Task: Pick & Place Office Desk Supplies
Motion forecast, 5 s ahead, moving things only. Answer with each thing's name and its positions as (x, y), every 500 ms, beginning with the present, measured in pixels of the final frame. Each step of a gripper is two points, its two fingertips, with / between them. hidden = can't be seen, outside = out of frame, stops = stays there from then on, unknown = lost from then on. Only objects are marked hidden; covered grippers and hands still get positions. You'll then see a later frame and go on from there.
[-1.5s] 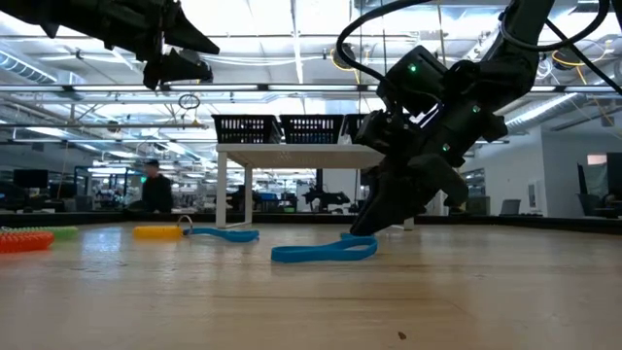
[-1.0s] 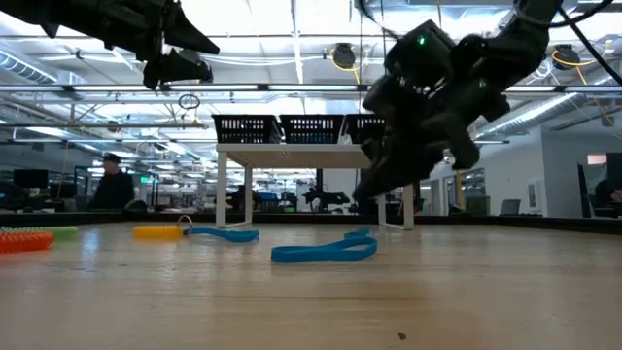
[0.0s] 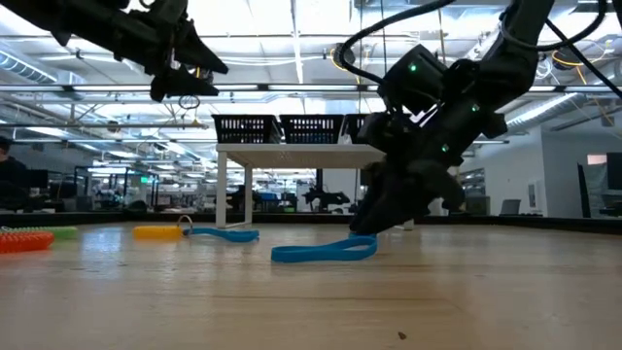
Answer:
blue rubber band: (362, 235) (350, 202) (338, 169) (328, 138) (323, 121) (319, 103) (317, 92) hidden hidden hidden hidden
robot's left gripper: (220, 92)/(229, 70) (226, 88)/(235, 66) (226, 88)/(235, 66) (226, 88)/(235, 66) (226, 91)/(236, 68) (226, 92)/(236, 69) (226, 92)/(236, 68) (226, 92)/(236, 67) (227, 93)/(236, 65) (231, 90)/(230, 53) (233, 146)/(226, 113)
robot's right gripper: (366, 228)/(361, 223) (380, 239)/(380, 239) (359, 183)/(359, 183) (340, 126)/(340, 126) (322, 86)/(322, 86) (314, 62)/(314, 62) (328, 89)/(328, 89) (327, 91)/(332, 93) (342, 37)/(337, 52) (392, 36)/(384, 48) (415, 34)/(404, 47)

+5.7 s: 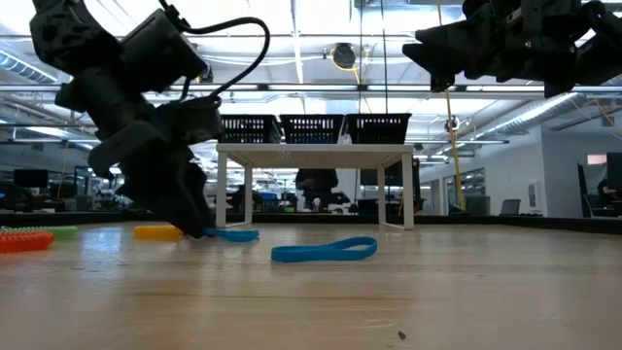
blue rubber band: (208, 232) (209, 233) (208, 233) (205, 225) (232, 162) (264, 92) (275, 75) (285, 82) (296, 93) (307, 103) (308, 104)
robot's left gripper: (214, 241)/(202, 242) (213, 243)/(206, 245) (210, 244)/(207, 245) (212, 239)/(212, 239) (247, 147)/(247, 147) (282, 62)/(282, 61) (286, 48)/(286, 47) (281, 59)/(281, 58) (307, 70)/(308, 70) (317, 83)/(318, 82) (317, 84)/(321, 81)

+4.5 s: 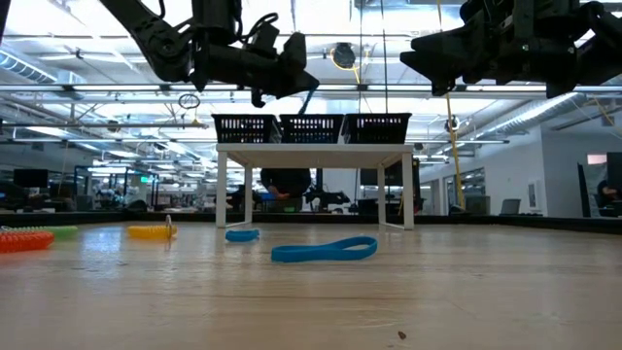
blue rubber band: (326, 251) (326, 251) (326, 251) (326, 251) (326, 251) (326, 251) (326, 251) (329, 252) (337, 237) (361, 163) (336, 115)
robot's left gripper: (317, 83)/(318, 82) (317, 84)/(321, 81) (307, 101)/(321, 92) (304, 93)/(318, 82) (280, 54)/(293, 38) (254, 56)/(265, 39) (245, 76)/(255, 57) stops
robot's right gripper: (411, 45)/(402, 56) (411, 45)/(402, 56) (411, 45)/(402, 56) (410, 47)/(402, 58) (391, 69)/(383, 81) (355, 117)/(345, 126) (364, 228)/(355, 226) (371, 232)/(363, 231) (365, 232)/(365, 232) (350, 145)/(350, 145) (338, 77)/(338, 77)

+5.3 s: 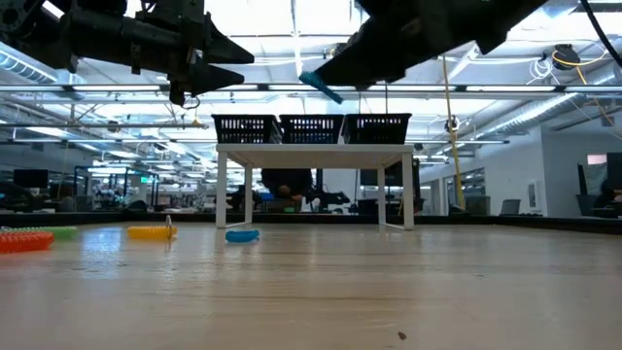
blue rubber band: (321, 87) (300, 76) (308, 78) hidden hidden hidden hidden hidden hidden hidden hidden
robot's left gripper: (245, 77)/(255, 57) (245, 77)/(255, 57) (245, 77)/(255, 57) (245, 77)/(255, 57) (245, 77)/(255, 57) (246, 78)/(255, 56) (245, 117)/(254, 97) (252, 185)/(262, 172) (237, 233)/(249, 232) (231, 244)/(234, 246) (245, 233)/(245, 233)
robot's right gripper: (320, 81)/(320, 81) (307, 69)/(307, 69) (322, 77)/(322, 77) (326, 83)/(327, 84) (327, 69)/(333, 76) (361, 44)/(362, 52) (395, 48)/(396, 56) (415, 35)/(415, 42) stops

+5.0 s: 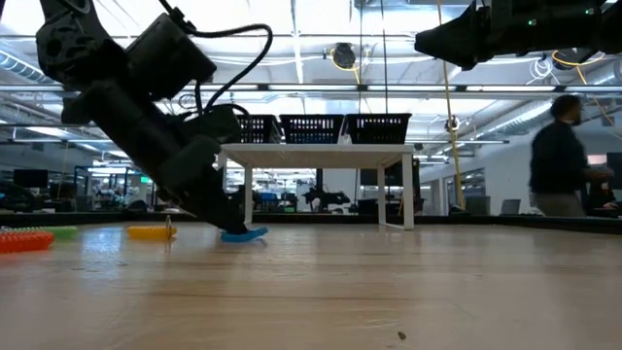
blue rubber band: (244, 234) (276, 134) (291, 78) (298, 67) (307, 85) (315, 102) hidden hidden hidden hidden hidden
robot's left gripper: (245, 233)/(245, 233) (280, 118)/(280, 117) (293, 59)/(293, 59) (297, 56)/(297, 56) (313, 89)/(314, 88) (317, 99)/(318, 98) (309, 108)/(319, 104) (284, 81)/(296, 73) (180, 120)/(192, 107) (151, 206)/(166, 199) (137, 241)/(147, 244)
robot's right gripper: (418, 37)/(417, 44) (429, 52)/(427, 60) (441, 86)/(439, 94) (454, 88)/(450, 97) (465, 88)/(460, 97) (466, 97)/(461, 106) stops

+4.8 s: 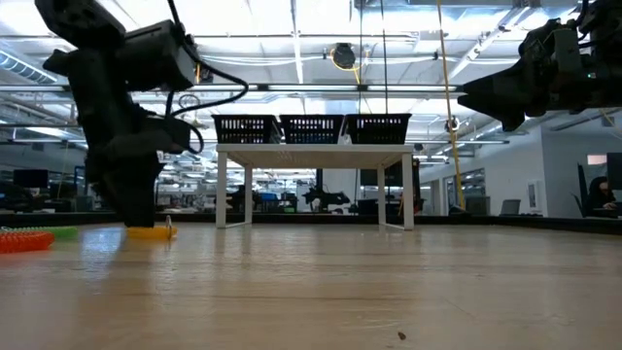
yellow coil keychain: (152, 231) (151, 231) (156, 225) (188, 187) (223, 117) (239, 80) (246, 87) (252, 100) (254, 103) hidden hidden
robot's left gripper: (140, 232)/(152, 231) (139, 241)/(147, 243) (147, 241)/(148, 241) (189, 190)/(190, 189) (218, 113)/(219, 113) (241, 74)/(241, 74) (239, 83)/(240, 82) (247, 99)/(248, 99) (246, 98)/(249, 98) (241, 98)/(254, 95) (216, 46)/(221, 32)

